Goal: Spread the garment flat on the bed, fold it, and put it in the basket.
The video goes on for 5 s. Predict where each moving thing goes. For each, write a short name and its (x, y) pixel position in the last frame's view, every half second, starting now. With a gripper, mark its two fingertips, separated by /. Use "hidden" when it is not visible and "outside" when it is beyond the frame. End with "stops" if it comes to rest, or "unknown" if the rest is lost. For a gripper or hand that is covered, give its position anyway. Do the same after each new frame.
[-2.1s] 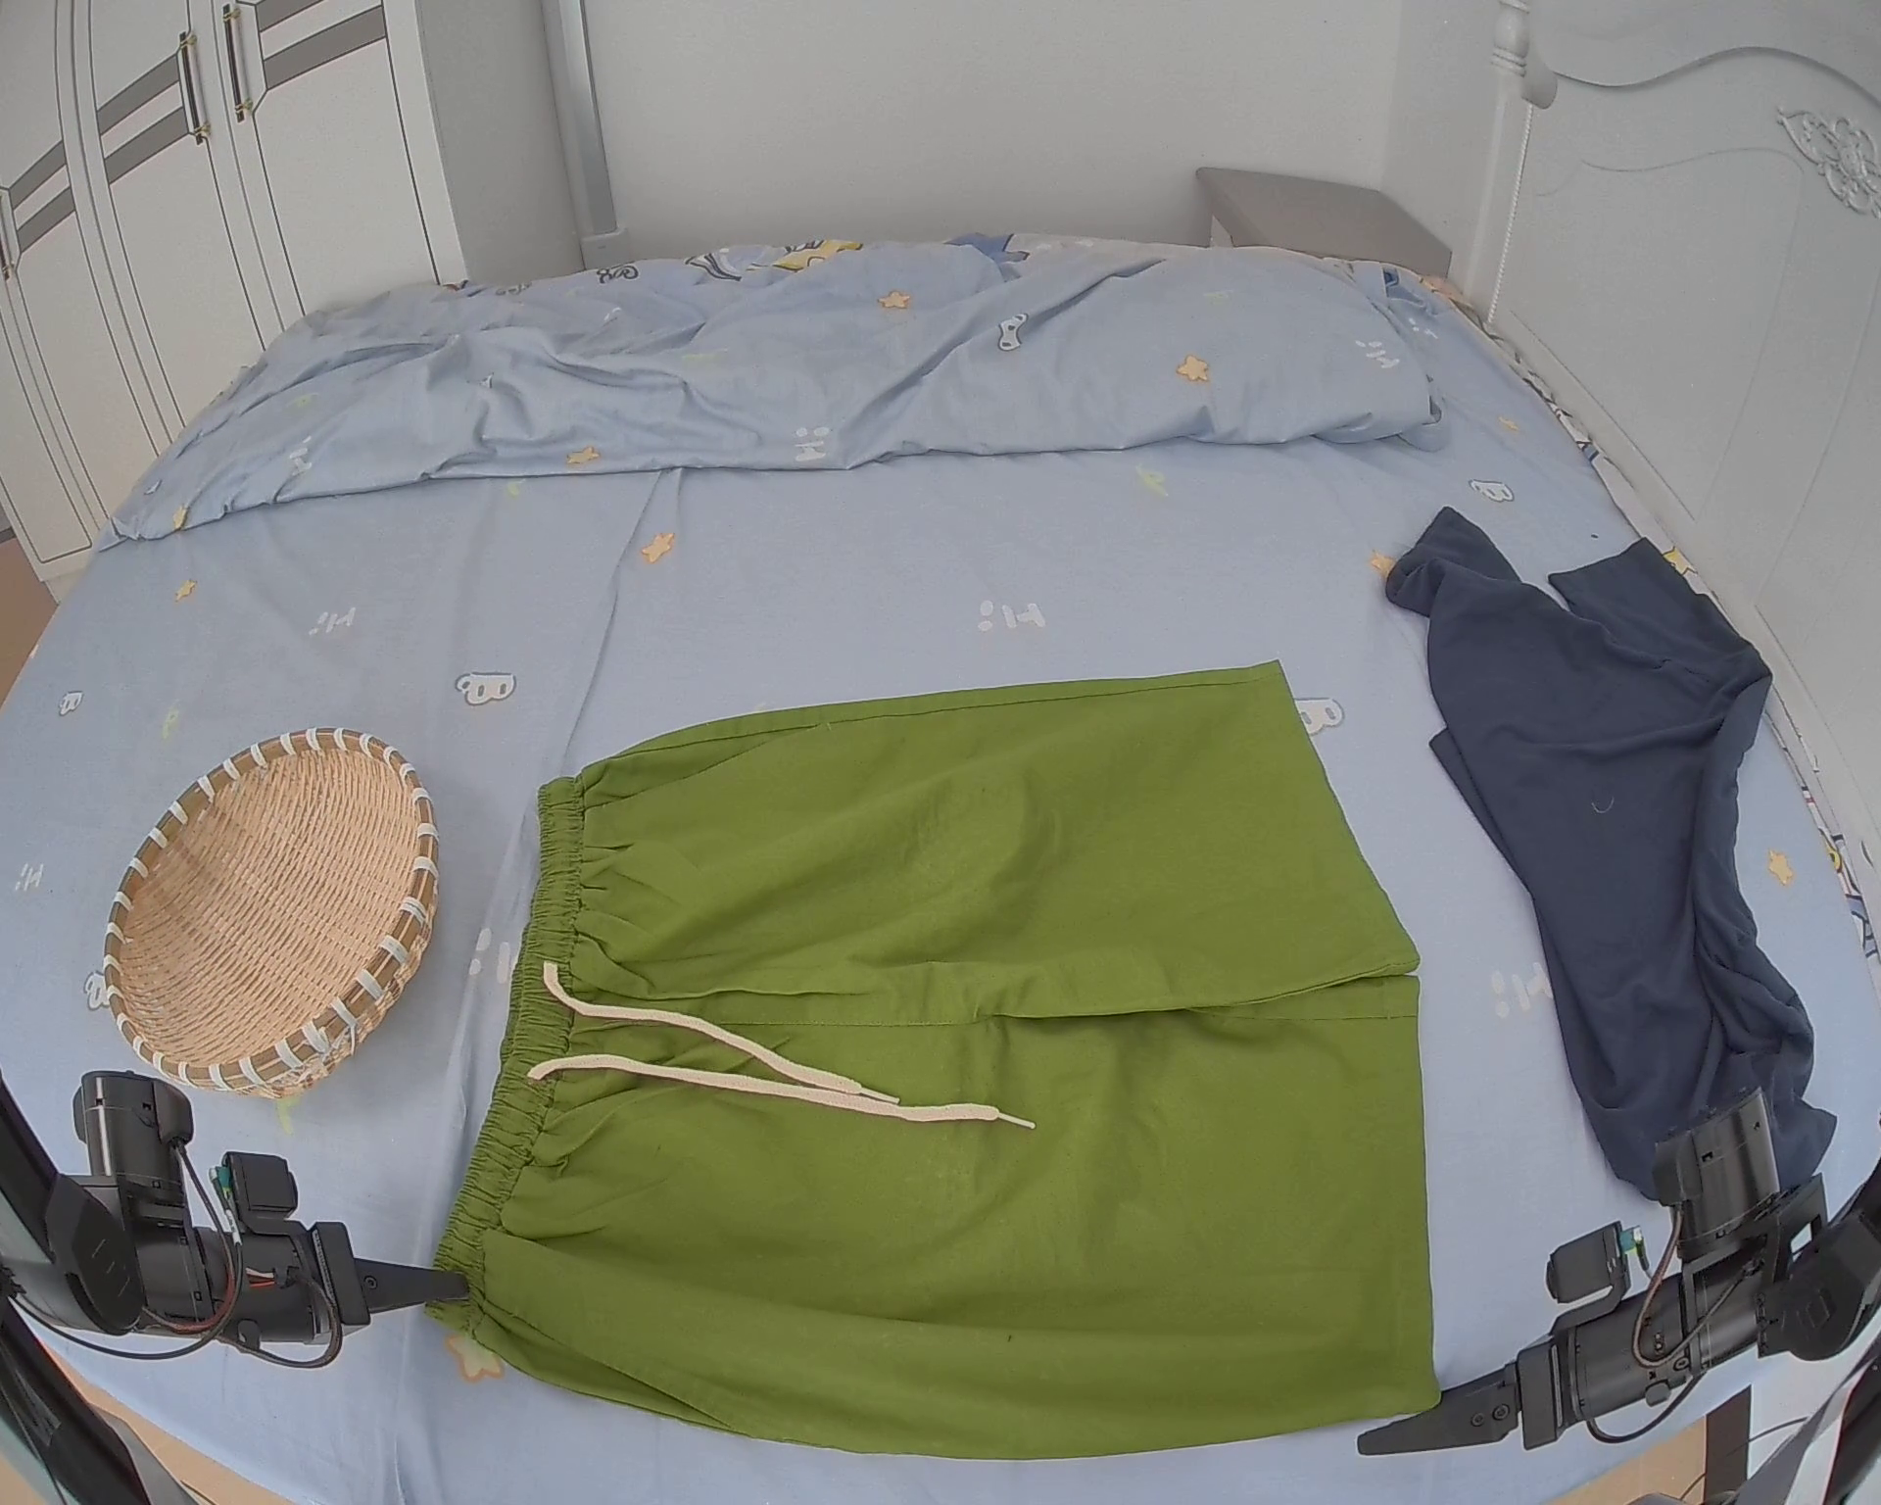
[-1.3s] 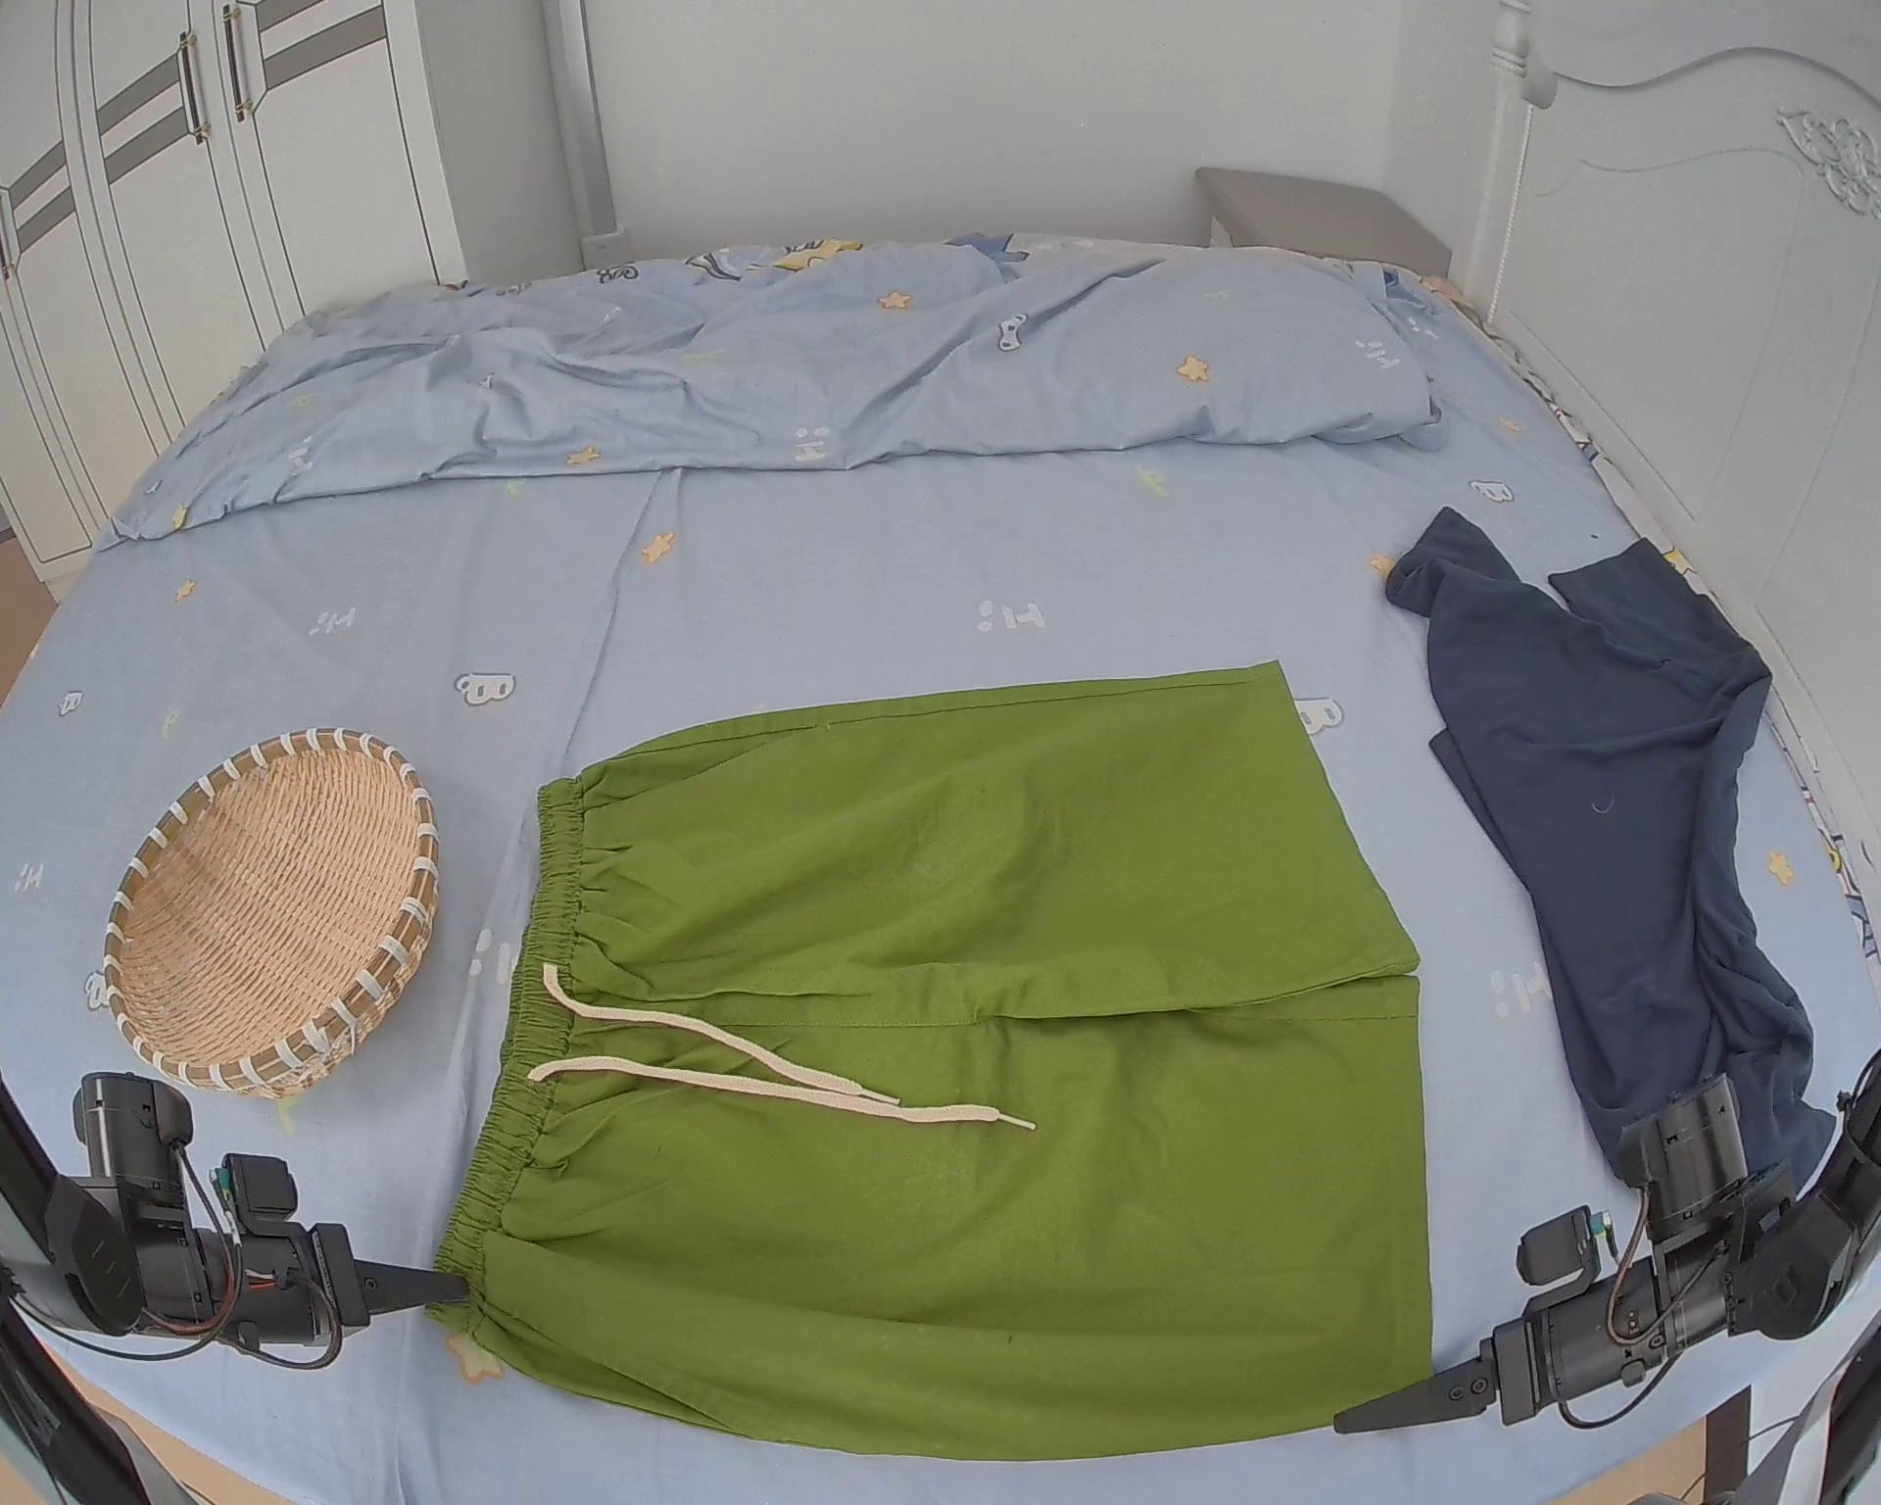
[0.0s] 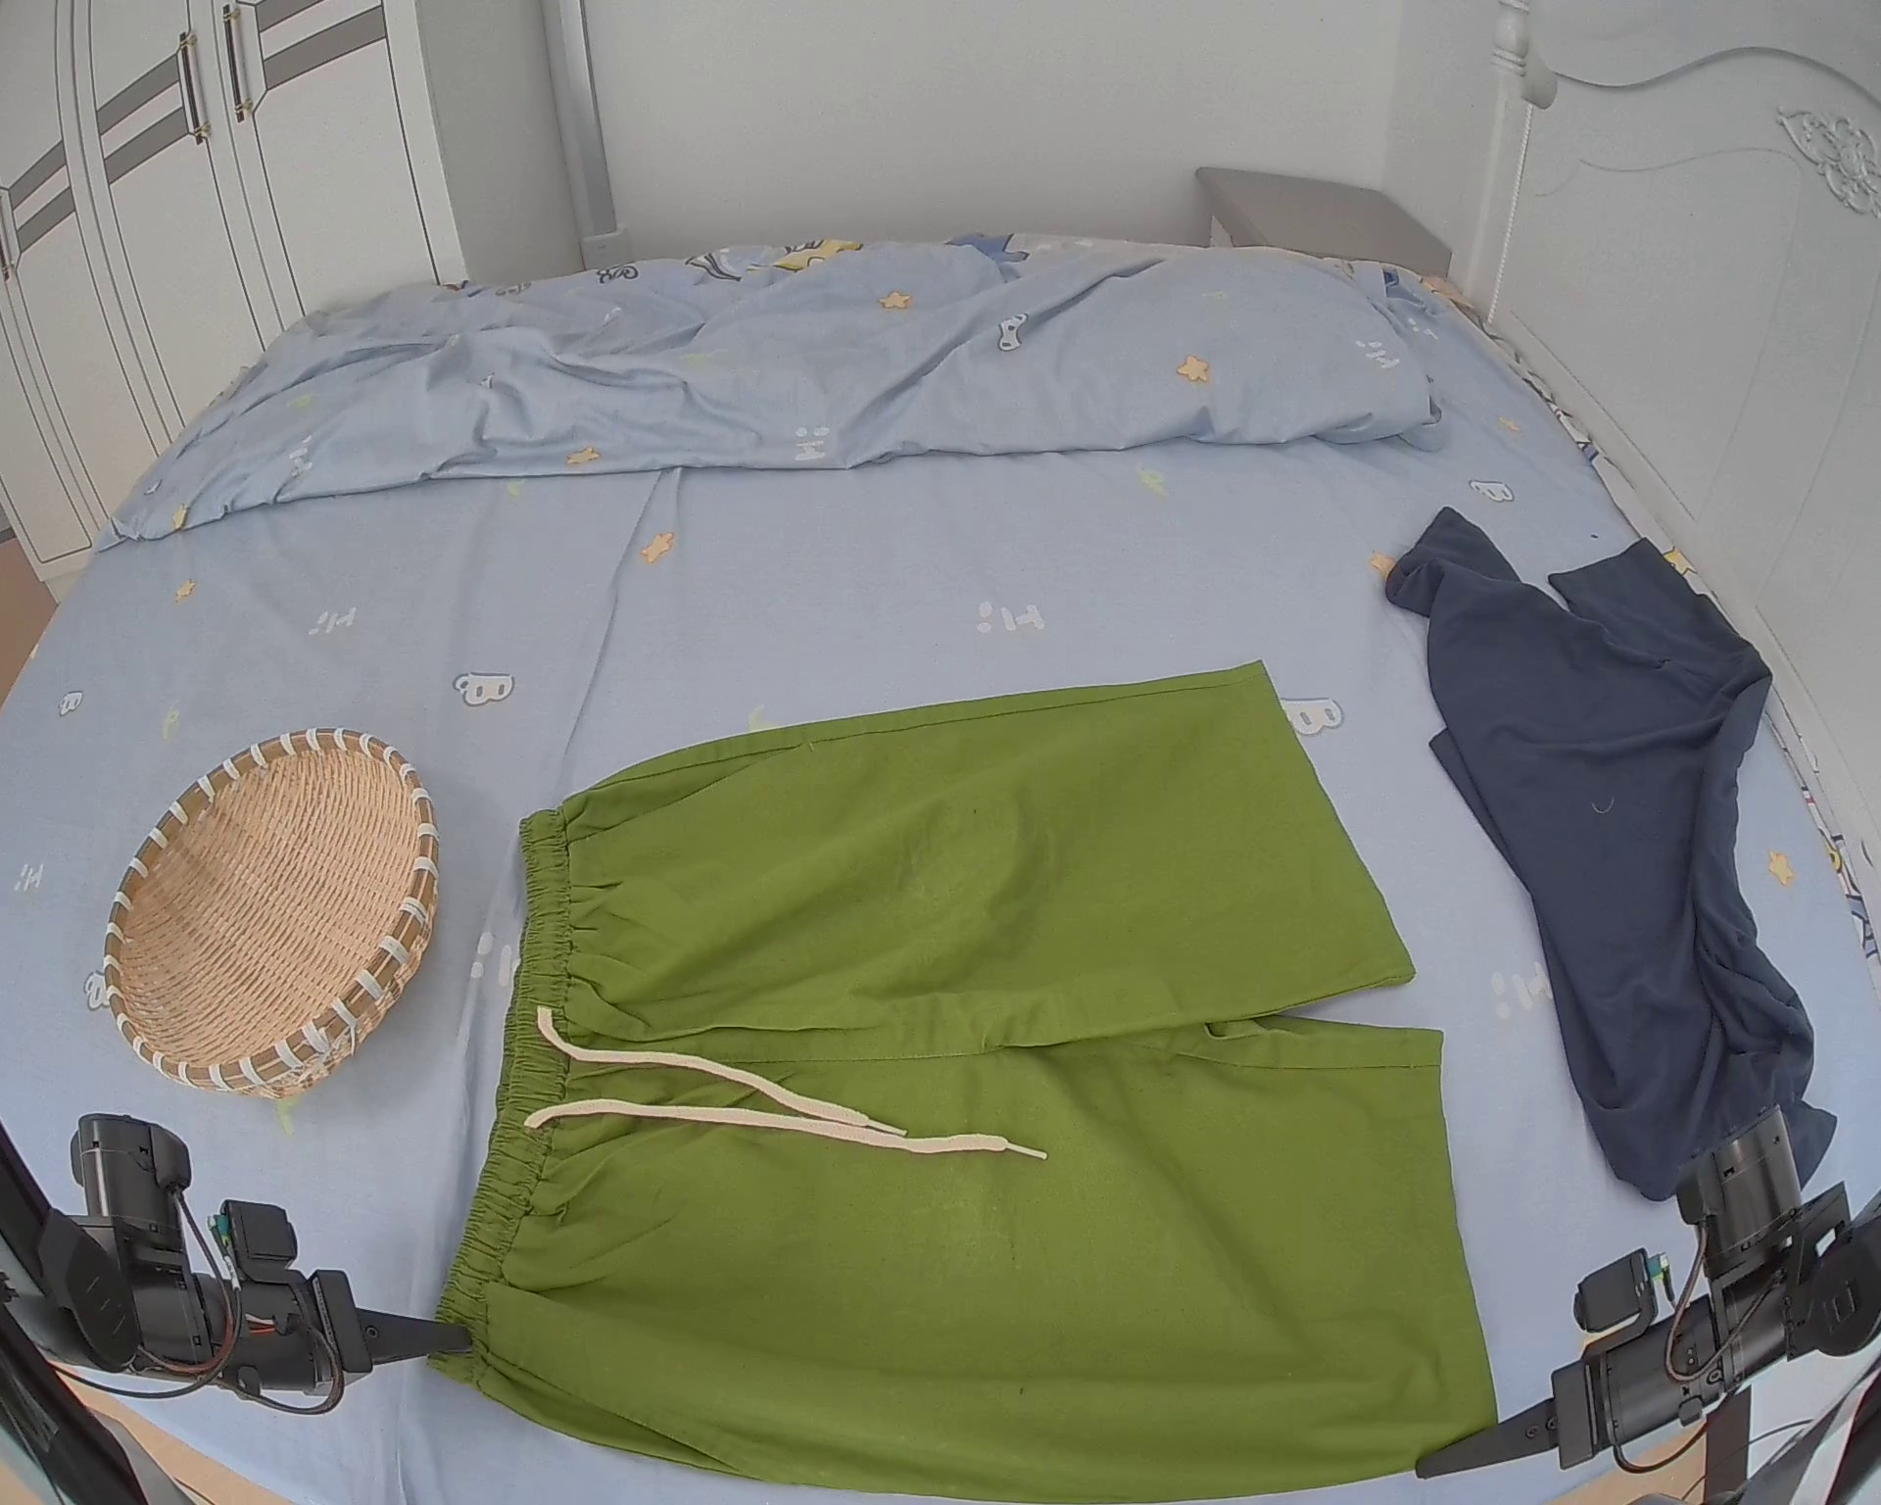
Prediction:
green shorts: (973, 1105) (969, 1079) (974, 1005) (987, 895) (988, 856) (980, 843) (969, 846) (967, 855) (960, 866) (949, 878) (944, 871)
robot's left gripper: (449, 1330)/(454, 1327) (447, 1339)/(452, 1334) (374, 1117)/(378, 1108) (373, 905)/(377, 894) (428, 783)/(433, 773) (456, 775)/(461, 764) (456, 792)/(461, 782) (472, 802)/(477, 793) (480, 802)/(489, 787) (478, 819)/(544, 710) (500, 795)/(570, 679)
robot's right gripper: (1412, 1472)/(1417, 1470) (1424, 1420)/(1428, 1418) (1477, 1100)/(1481, 1102) (1471, 745)/(1475, 751) (1422, 645)/(1427, 652) (1386, 624)/(1391, 630) (1343, 633)/(1348, 638) (1327, 655)/(1332, 659) (1312, 664)/(1333, 682) (1287, 704)/(1345, 754) (1324, 783)/(1378, 827)

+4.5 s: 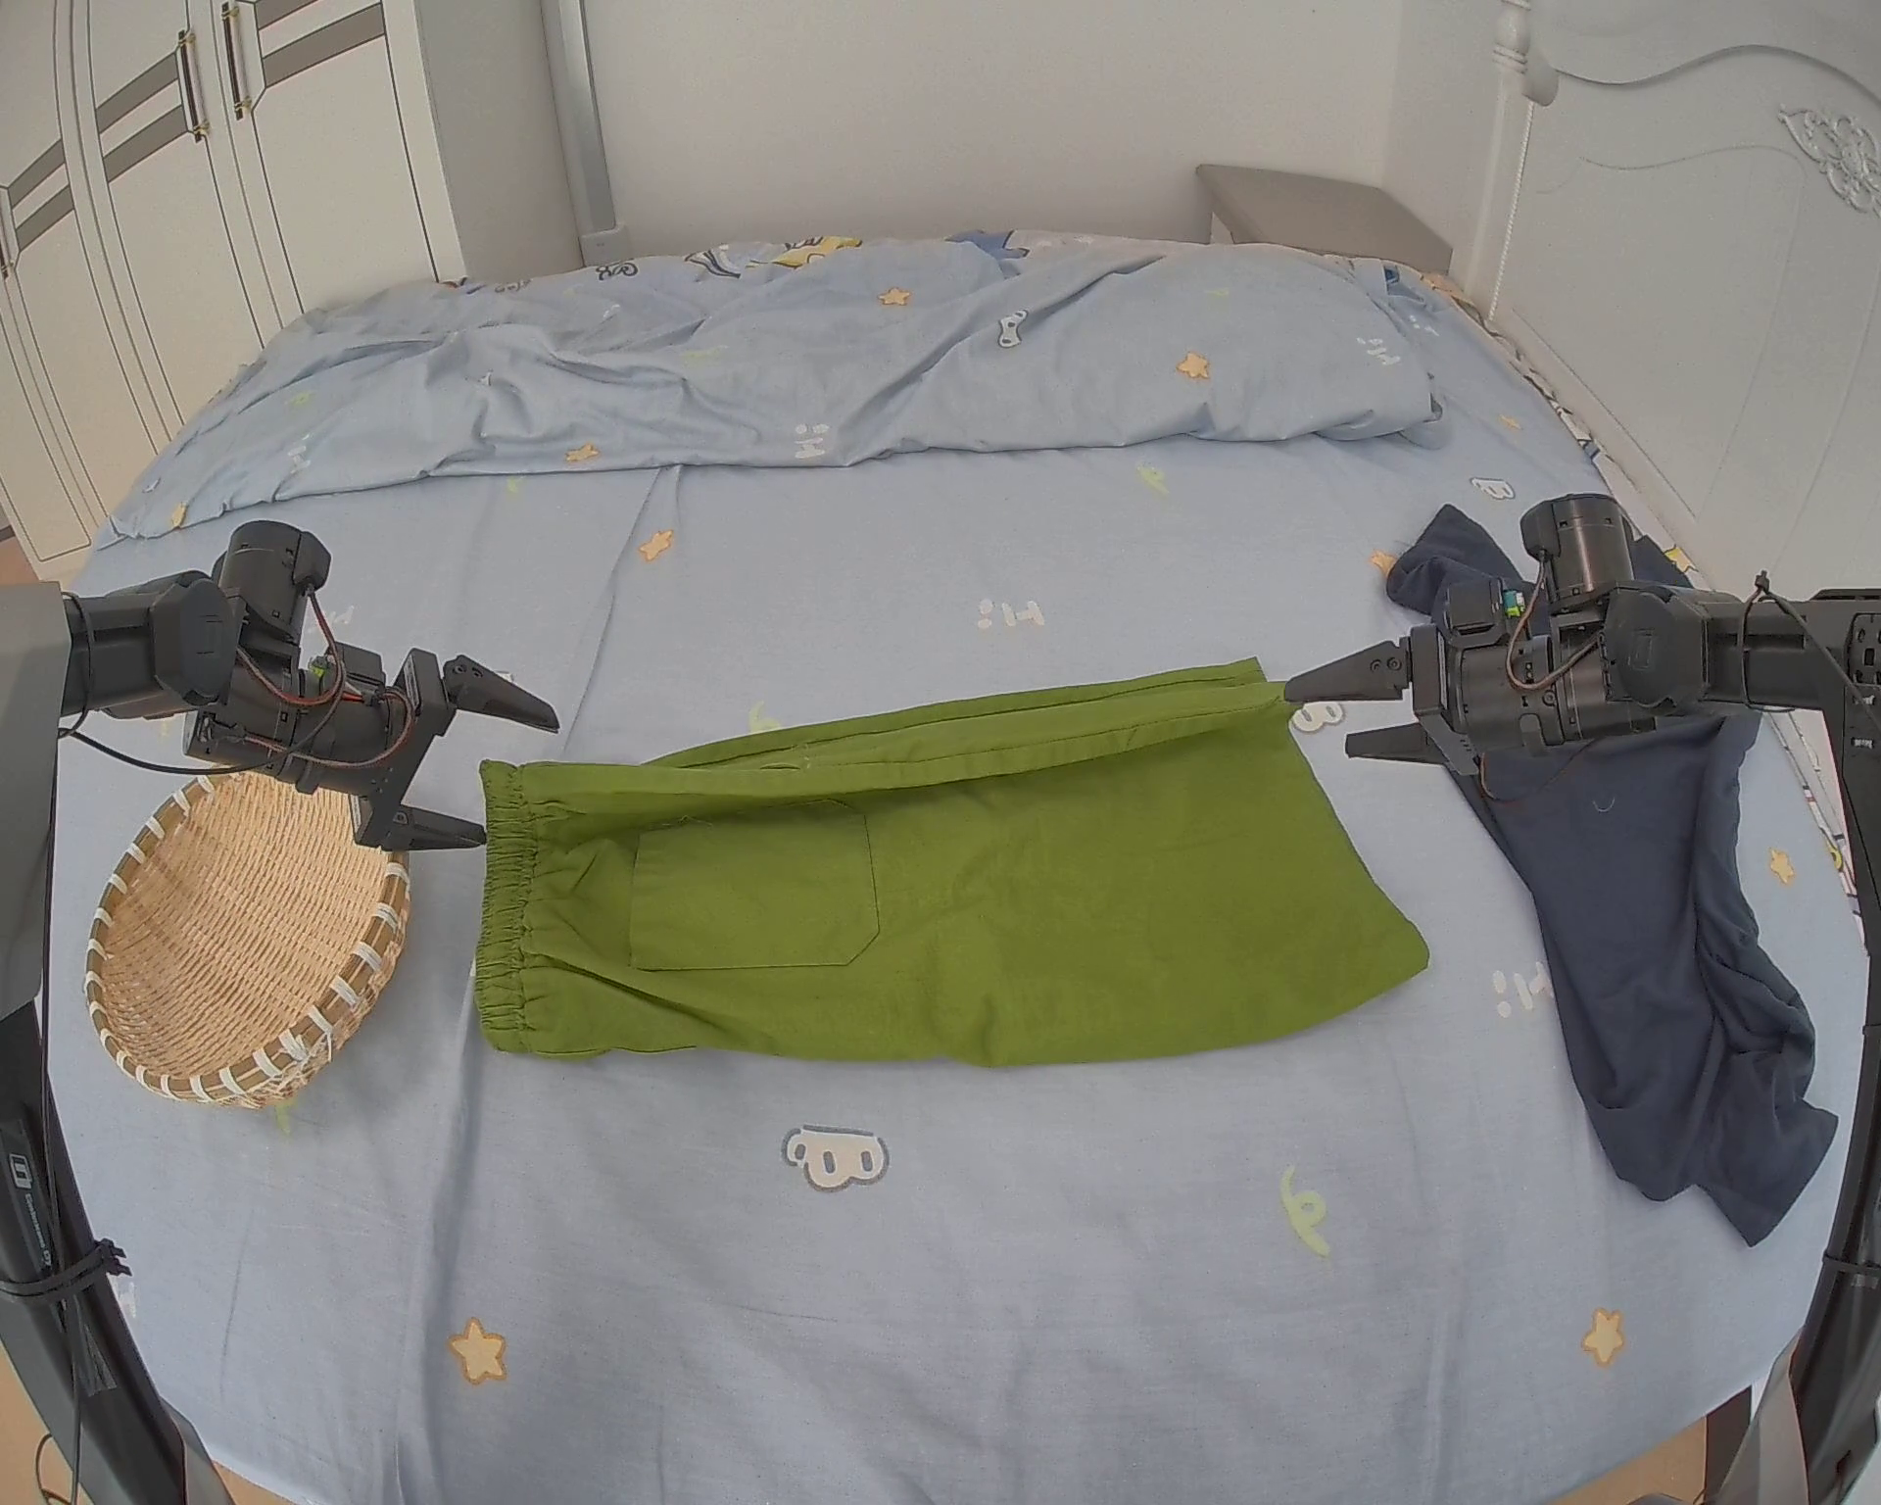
robot's left gripper: (477, 823)/(543, 714) (499, 797)/(569, 681) (494, 813)/(569, 700) (492, 882)/(572, 793) (491, 923)/(571, 846) (493, 924)/(578, 854) (506, 939)/(589, 872) (523, 950)/(603, 882) (560, 931)/(631, 861) (586, 904)/(596, 893) (570, 870)/(580, 859)
robot's right gripper: (1285, 699)/(1343, 749) (1321, 780)/(1376, 824) (1365, 774)/(1411, 818) (1368, 769)/(1413, 814) (1352, 780)/(1398, 822) (1348, 784)/(1394, 825) (1348, 786)/(1394, 827) (1347, 786)/(1393, 827) (1344, 788)/(1391, 829) (1326, 777)/(1382, 819) (1296, 774)/(1354, 814)

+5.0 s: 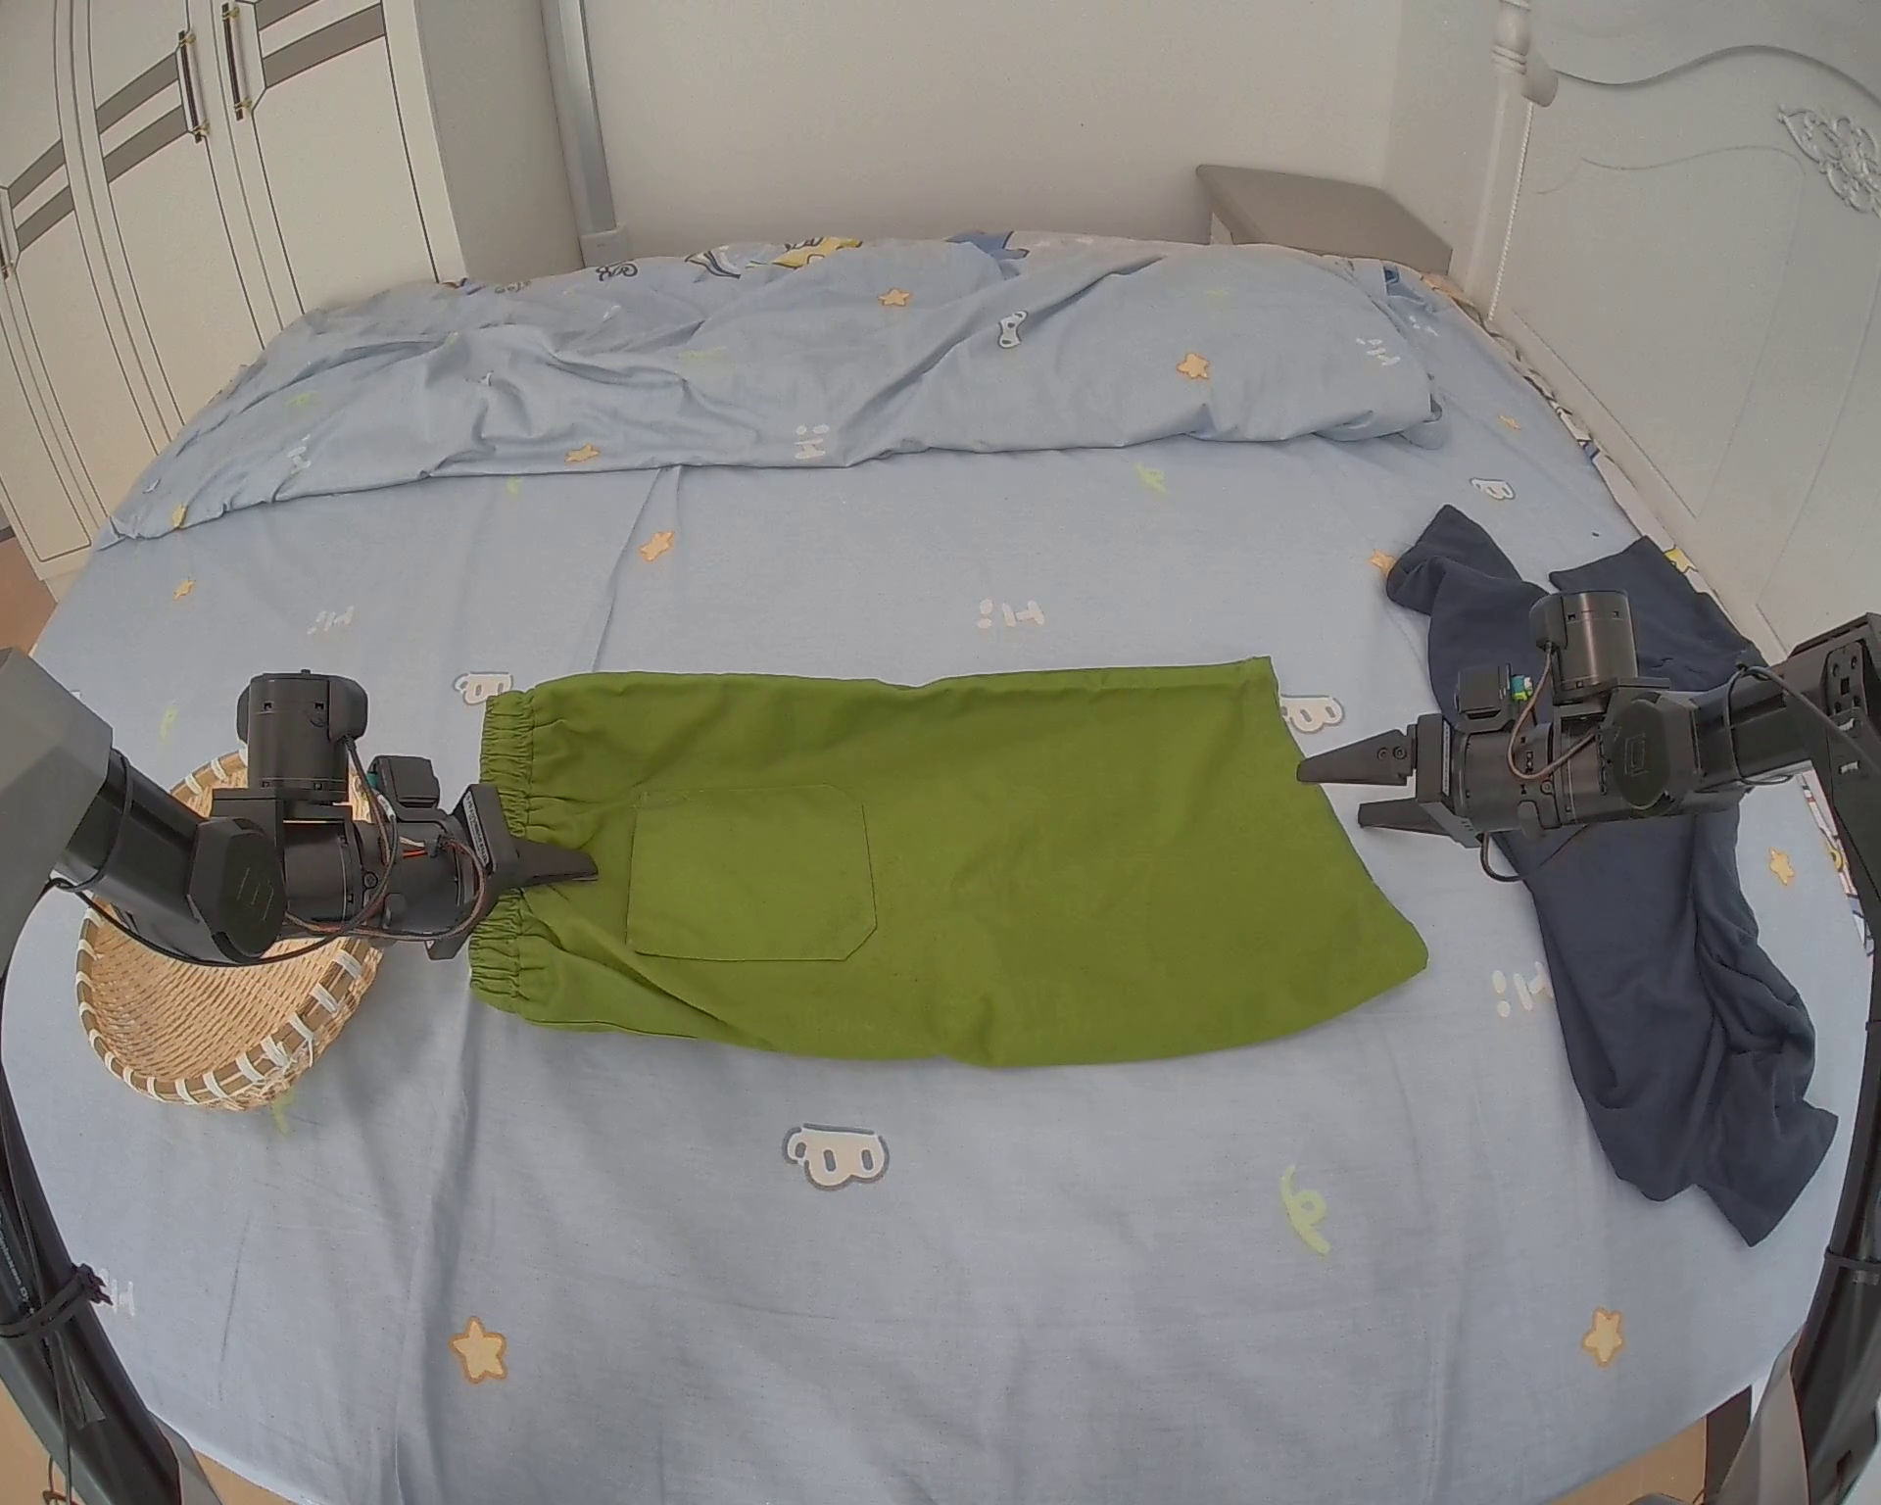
green shorts: (929, 861) (929, 861) (929, 864) (929, 867) (929, 869) (940, 965) (953, 1084) (950, 1172) (922, 1214) (853, 1223) (821, 1195)
robot's left gripper: (569, 869)/(579, 858) (570, 865)/(581, 854) (571, 864)/(582, 852) (568, 864)/(578, 853) (568, 865)/(579, 853) (549, 904)/(560, 890) (507, 1014)/(518, 1001) (498, 1230)/(511, 1223) (477, 1234)/(490, 1228) (387, 1184)/(402, 1177) (361, 1072)/(380, 1069)
robot's right gripper: (1294, 778)/(1352, 817) (1254, 827)/(1314, 862) (1236, 851)/(1295, 885) (1267, 853)/(1306, 884) (1278, 875)/(1282, 878) (1346, 864)/(1352, 869) (1397, 984)/(1402, 989) (1399, 1173)/(1404, 1175) (1373, 1174)/(1428, 1193) (1427, 1050)/(1493, 1069) (1440, 991)/(1507, 1011)

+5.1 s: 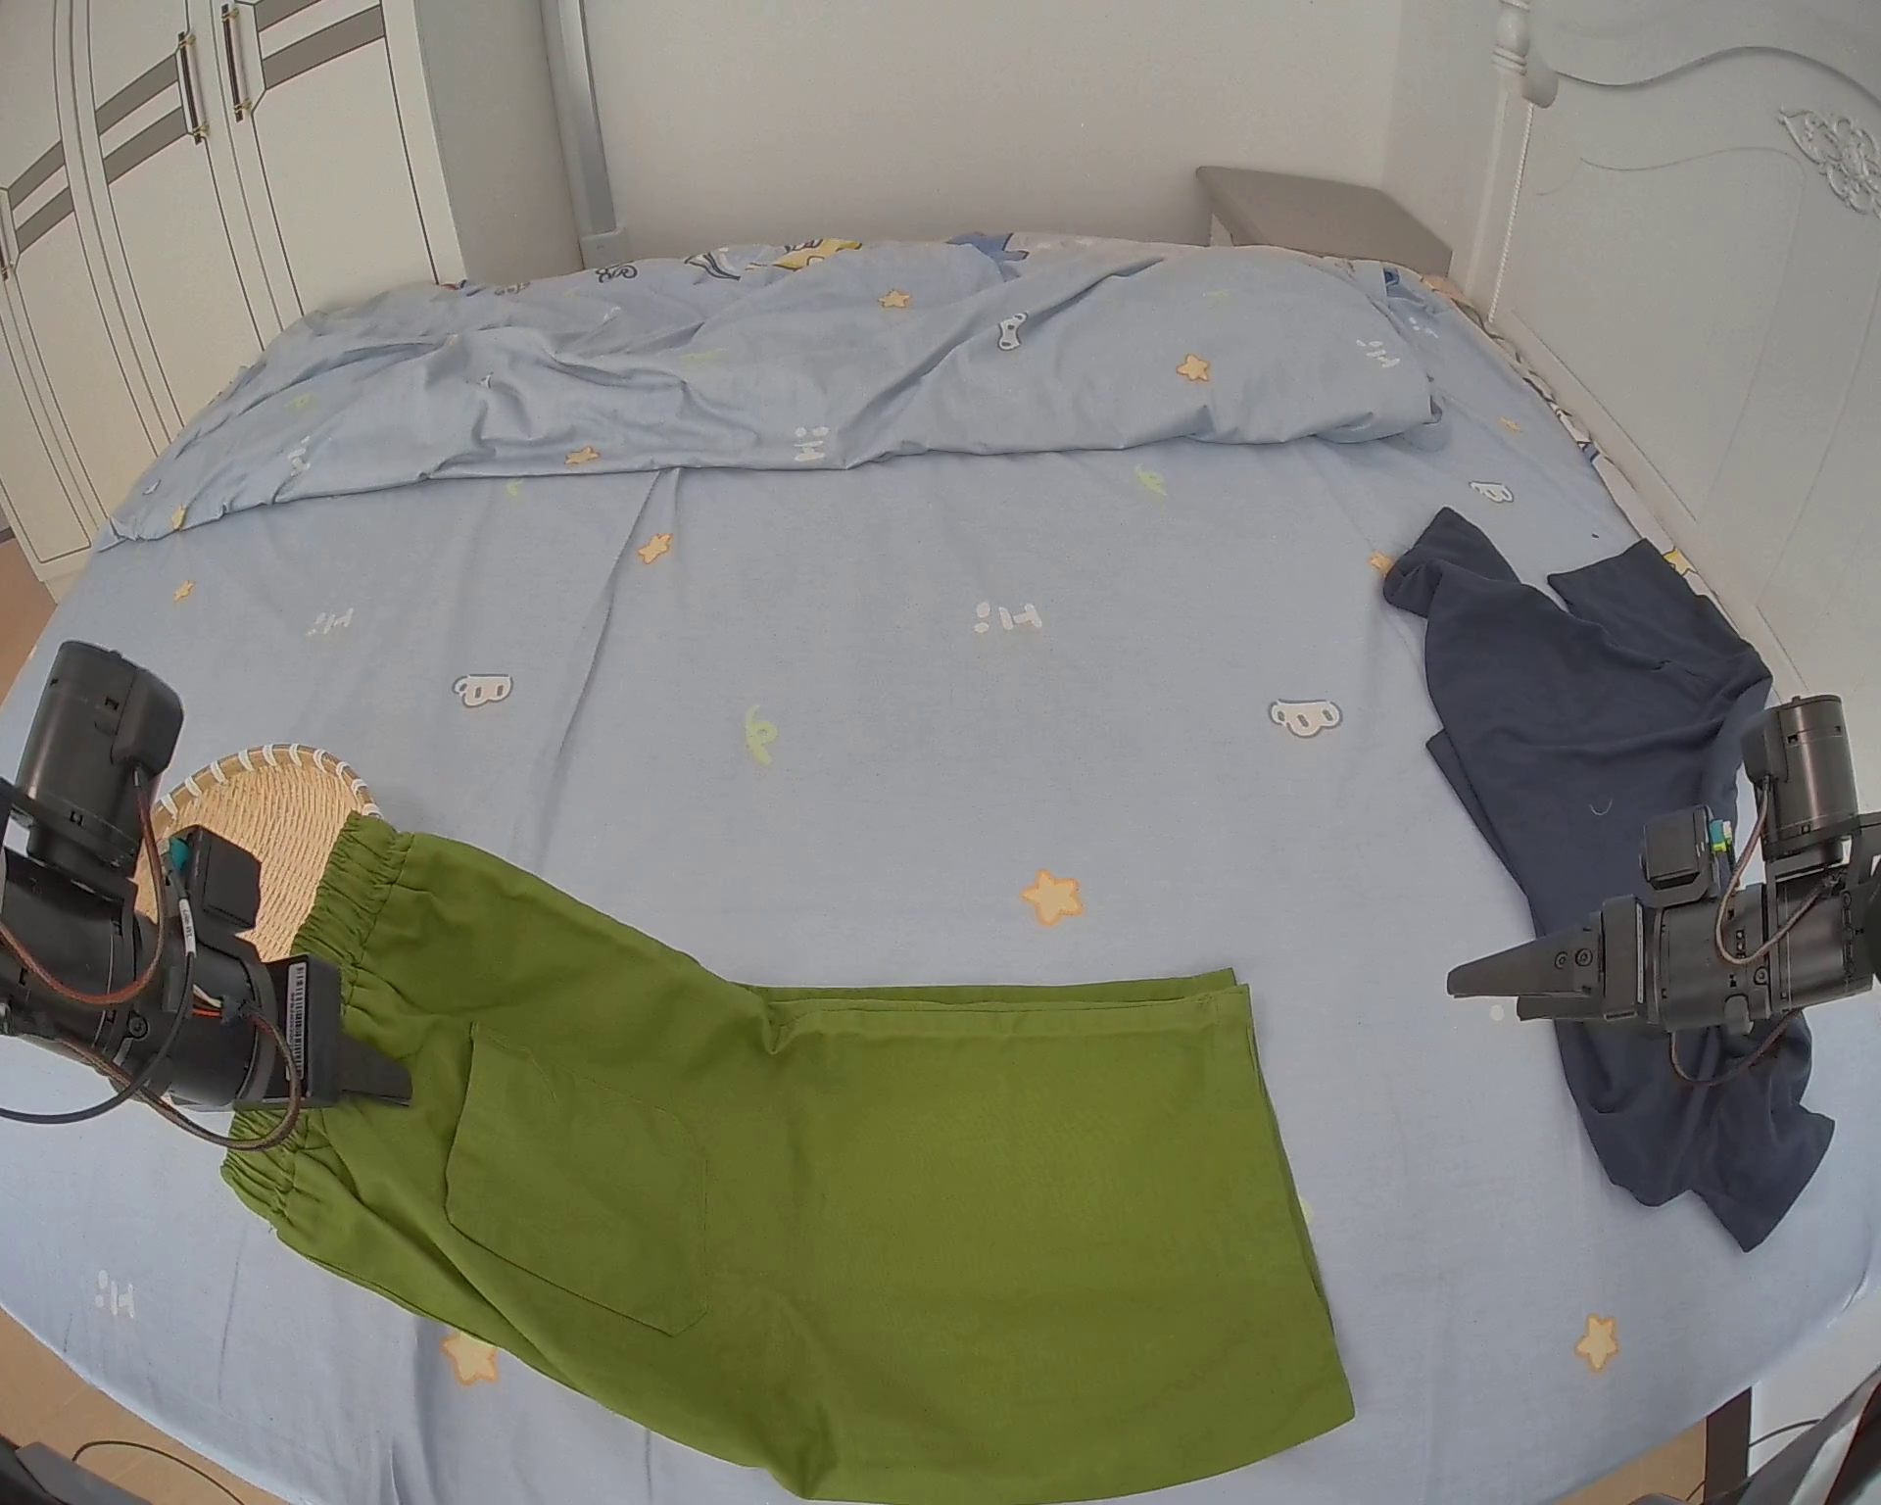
green shorts: (817, 1188) (858, 1188) (988, 1193) (1016, 1207) (1044, 1221) (1061, 1230) (1061, 1232) (1061, 1234) (1065, 1235) (1045, 1220) (942, 1157)
robot's left gripper: (380, 1069)/(400, 1067) (552, 1071)/(581, 1075) (853, 1114)/(891, 1117) (1058, 1181)/(1096, 1181) (1117, 1188)/(1325, 1162) (1108, 1182)/(1325, 1087) (753, 1233)/(865, 1207) (774, 1267)/(871, 1246) (879, 1286)/(994, 1260) (939, 1258)/(949, 1254) (837, 1166)/(848, 1159)
robot's right gripper: (1446, 987)/(1512, 1006) (1457, 978)/(1522, 998) (1457, 981)/(1522, 1001) (1448, 992)/(1514, 1012) (1443, 1001)/(1509, 1020) (1436, 1012)/(1503, 1030) (1436, 1016)/(1498, 1026) (1447, 1011)/(1501, 1014) (1442, 986)/(1496, 987) (1426, 1003)/(1482, 1011) (1450, 887)/(1494, 933)

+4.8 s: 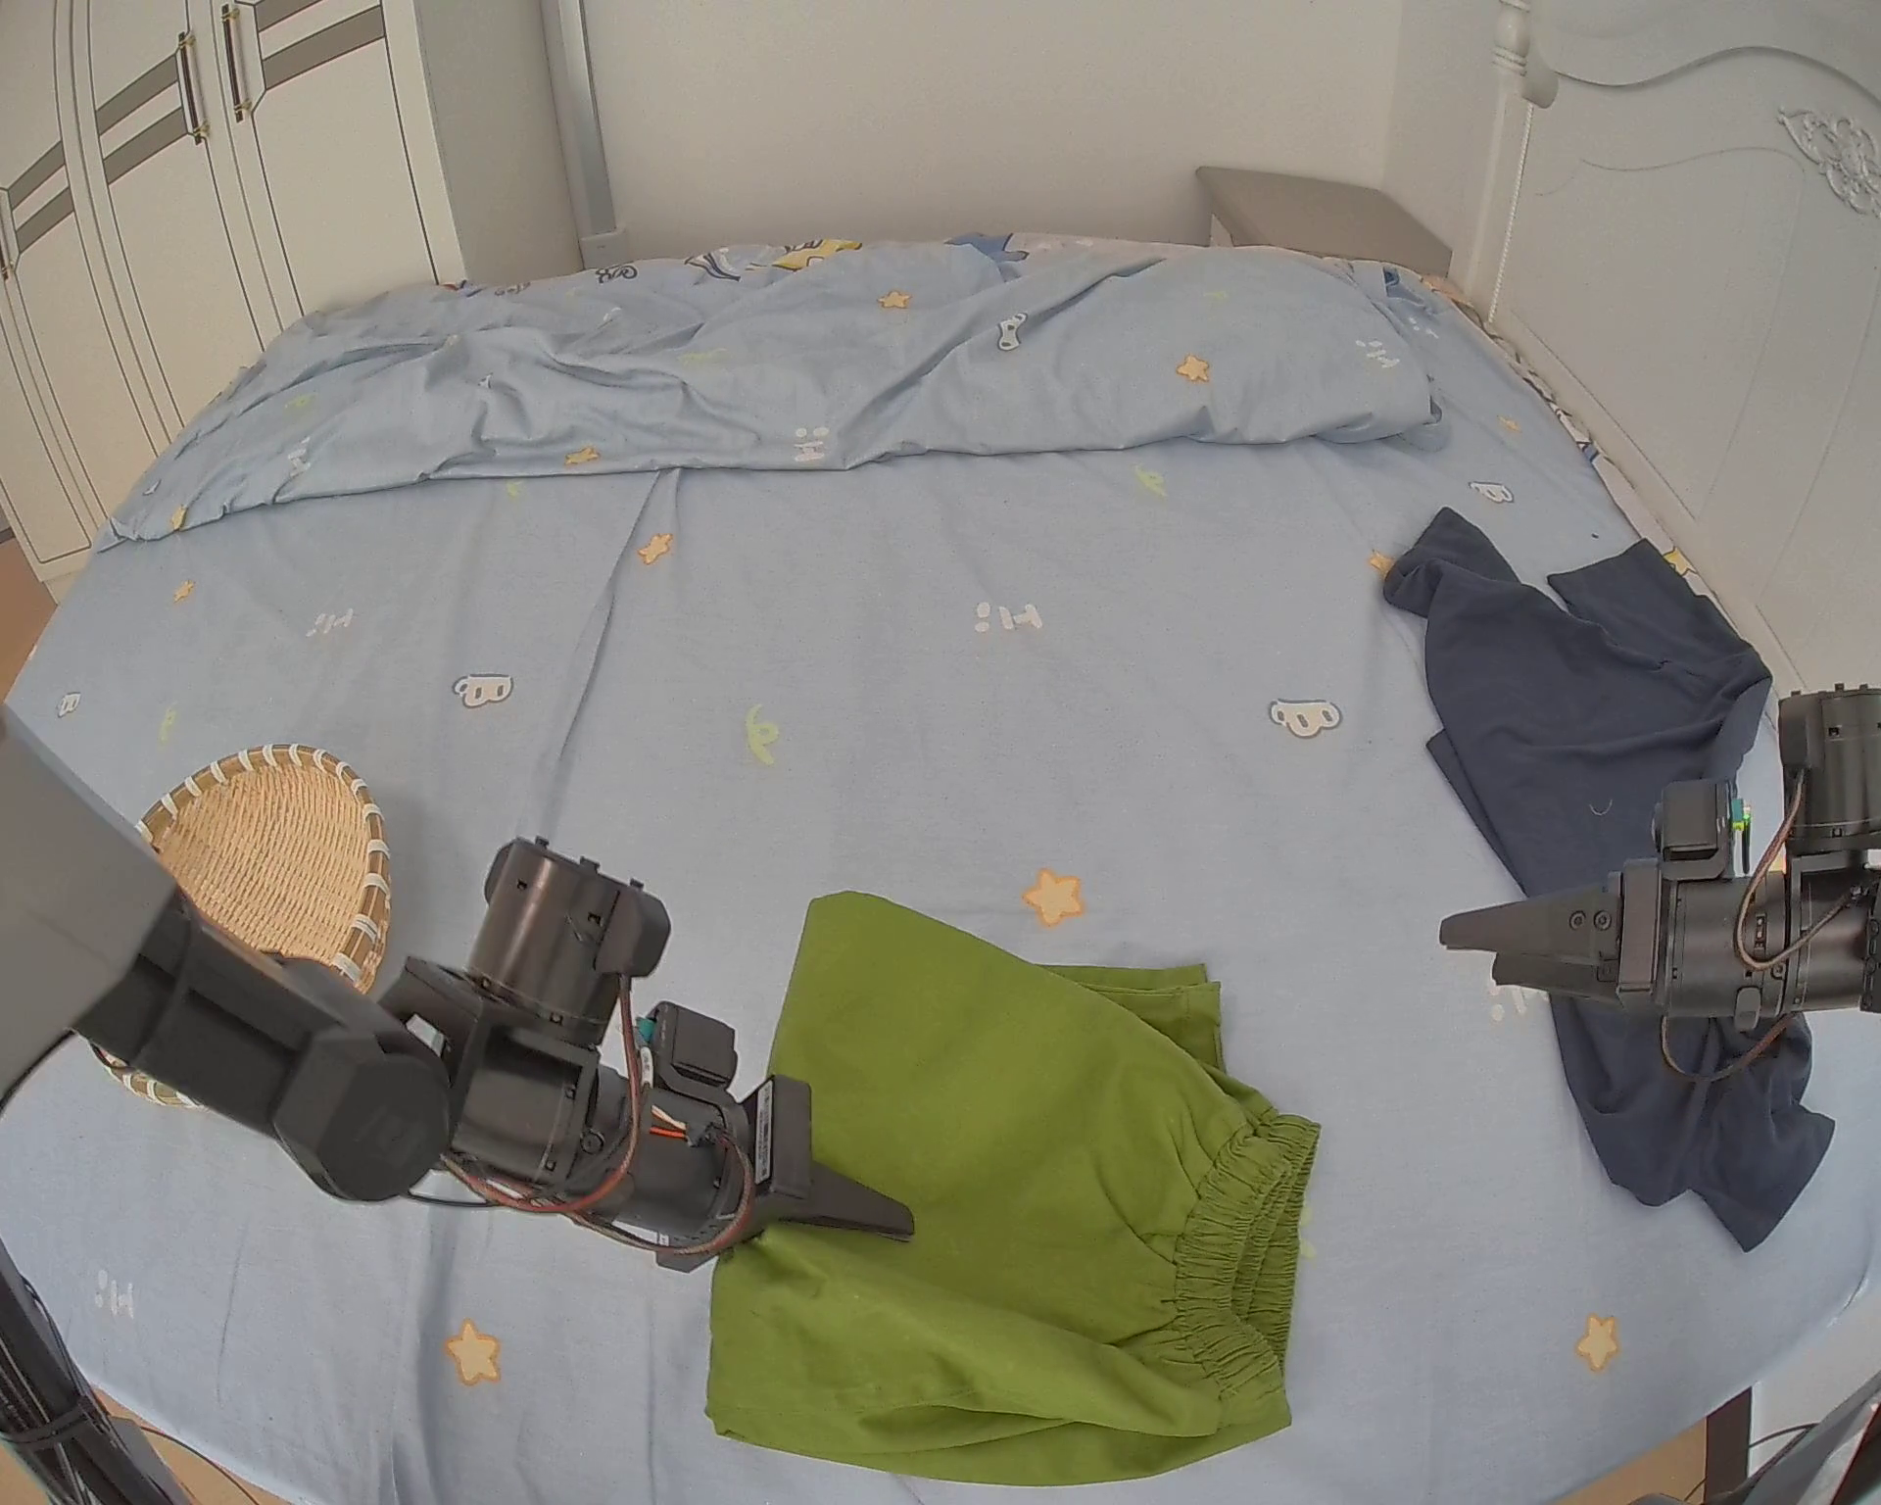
green shorts: (1008, 1199) (842, 1094) (775, 1047) (773, 1038) (756, 987) (738, 936) (619, 859) (505, 935) stops
woven wicker basket: (232, 926) (232, 926) (270, 935) (332, 950) (387, 974) (442, 998) (452, 1000) (450, 994) (458, 999) stops
robot's left gripper: (890, 1216)/(900, 1211) (723, 1055)/(735, 1049) (696, 989)/(707, 982) (710, 996)/(722, 990) (712, 1018)/(725, 1014) (718, 947)/(731, 946) (467, 710)/(477, 704) (365, 923)/(373, 917) (402, 1001)/(410, 995) (350, 1034)/(447, 967) (202, 1008)/(321, 951)
robot's right gripper: (1437, 936)/(1487, 970) (1446, 875)/(1482, 928) (1430, 887)/(1465, 936) (1419, 898)/(1457, 946) (1411, 909)/(1451, 955) (1408, 912)/(1449, 958) (1409, 912)/(1449, 957) (1421, 899)/(1458, 946) (1420, 912)/(1455, 954) (1417, 916)/(1452, 957) (1455, 907)/(1483, 938)

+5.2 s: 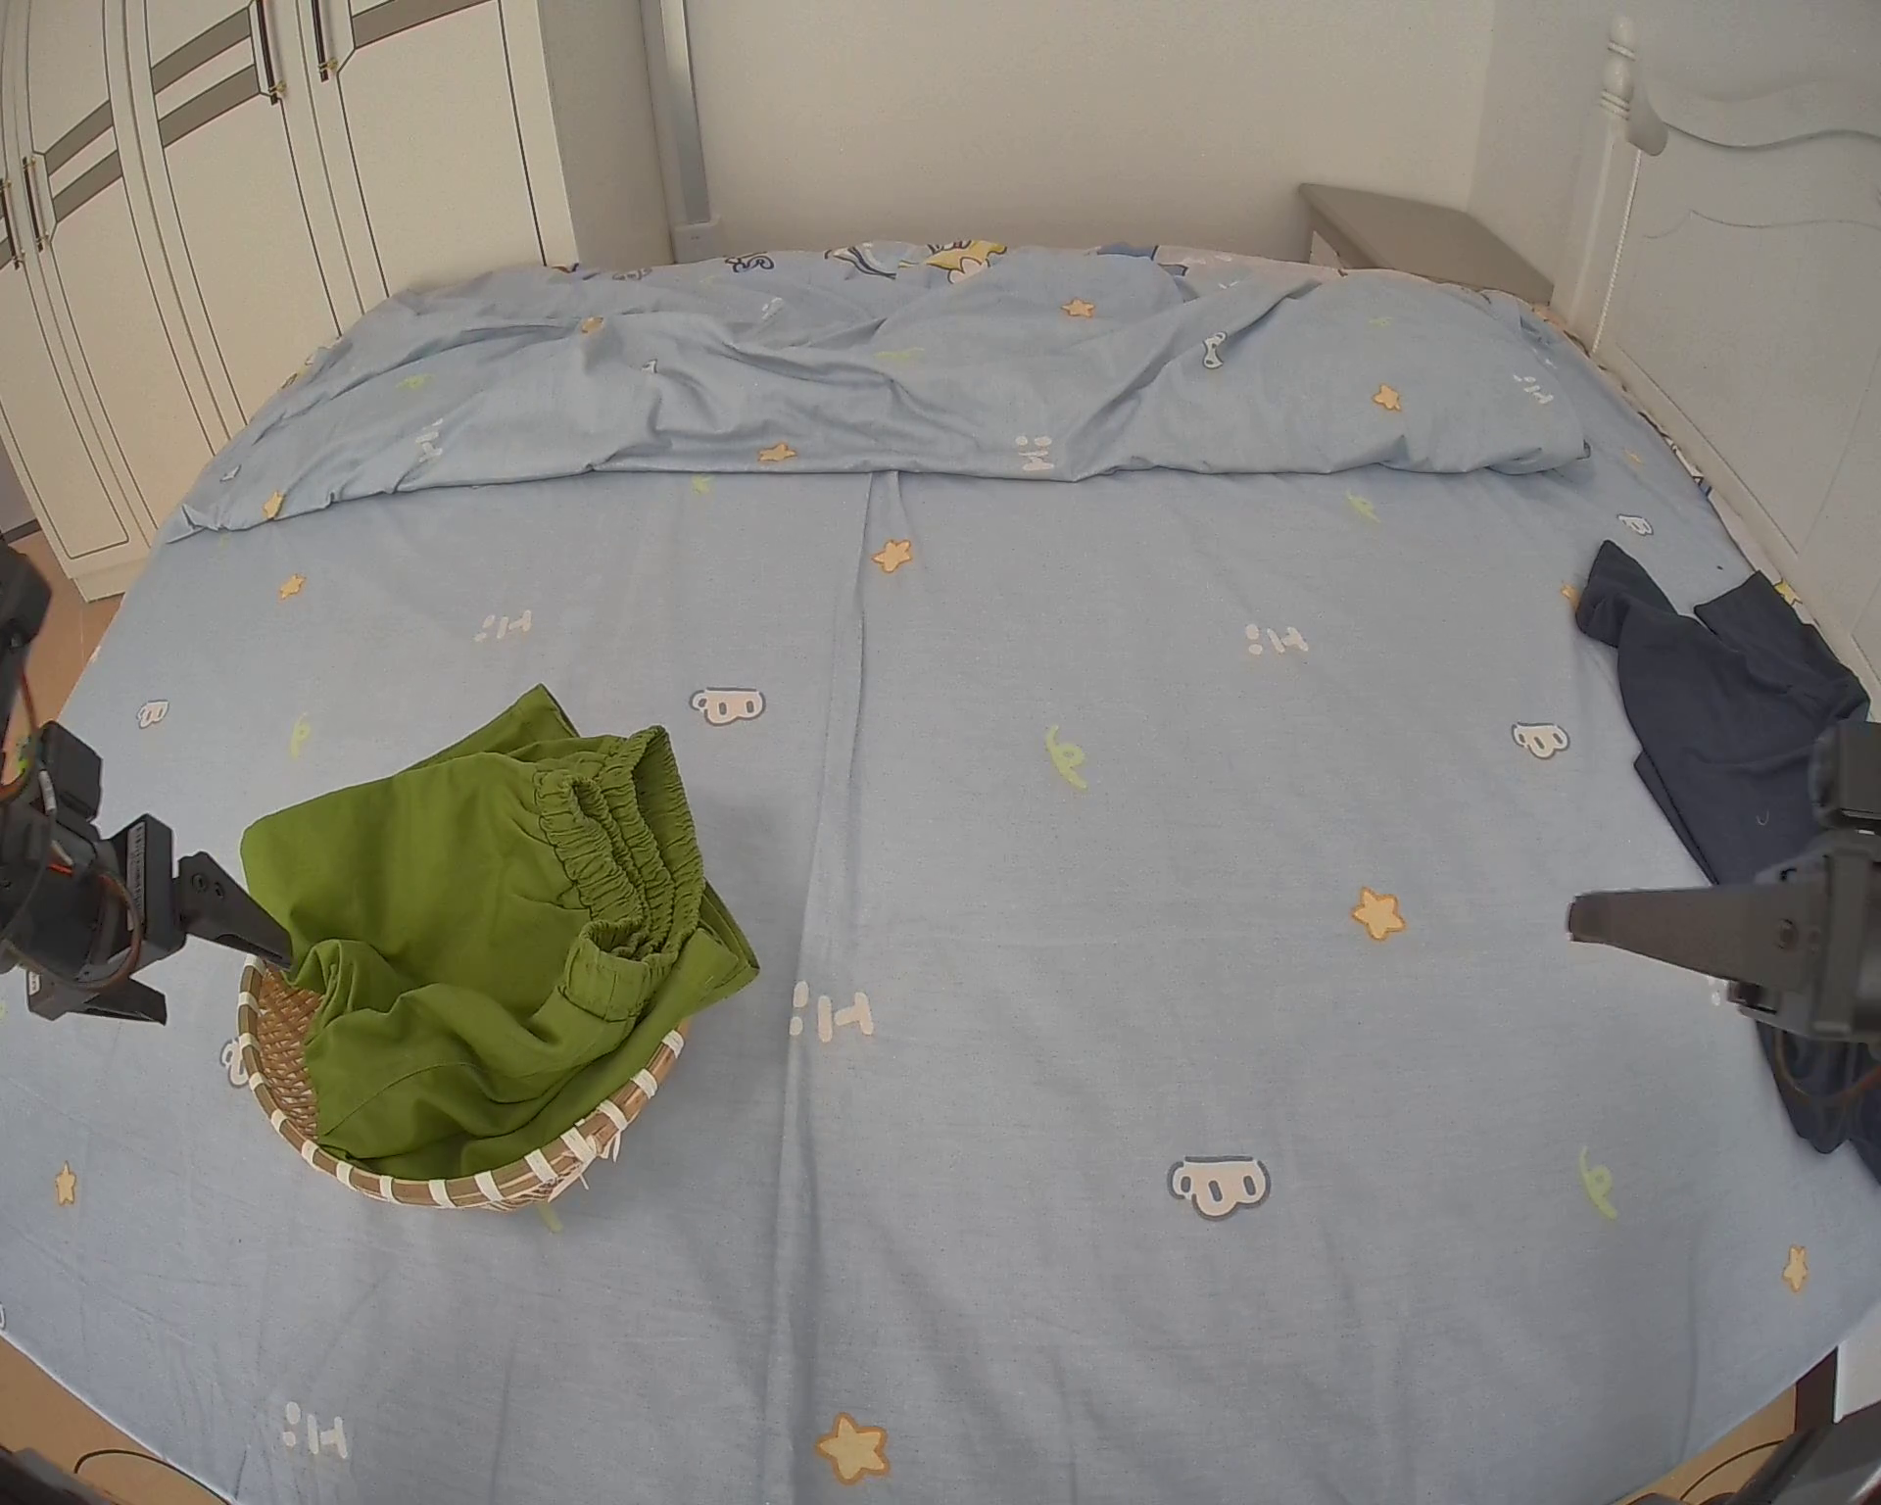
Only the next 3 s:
robot's left gripper: (163, 995)/(281, 937) (51, 1168)/(136, 1143) (82, 1249)/(180, 1301) (47, 1244)/(169, 1294) (50, 1253)/(155, 1284) (92, 1263)/(230, 1346) (92, 1264)/(228, 1344)
robot's right gripper: (1570, 921)/(1561, 921) (1804, 1292)/(1760, 1160) (1728, 1434)/(1756, 1290) (1814, 1201)/outside (1786, 1233)/outside (1755, 1281)/(1850, 1200) (1768, 1263)/(1867, 1195)

